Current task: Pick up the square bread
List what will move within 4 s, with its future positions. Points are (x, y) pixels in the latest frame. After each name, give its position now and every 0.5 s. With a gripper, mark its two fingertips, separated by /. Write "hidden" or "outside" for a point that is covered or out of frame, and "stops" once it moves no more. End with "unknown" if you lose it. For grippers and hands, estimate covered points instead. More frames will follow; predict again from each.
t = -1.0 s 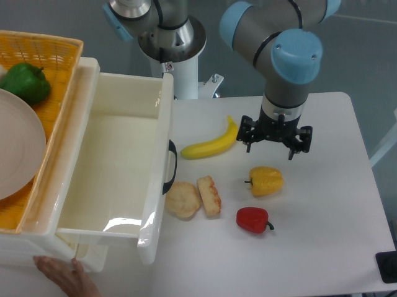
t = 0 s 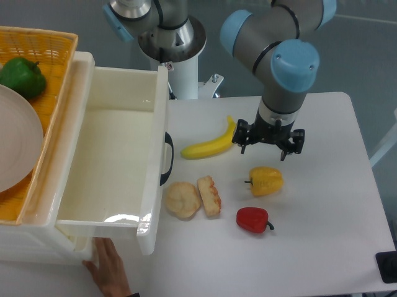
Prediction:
square bread slice: (209, 196) (209, 196) (209, 196) (209, 196) (209, 196) (210, 197) (211, 197) (225, 196) (244, 181)
gripper: (281, 157)/(244, 150) (258, 170)/(224, 169) (238, 184)/(206, 184) (232, 190)/(200, 189) (228, 194)/(197, 193) (223, 196)/(198, 195) (212, 197)/(210, 197) (226, 195)/(224, 195) (249, 176)/(247, 175)

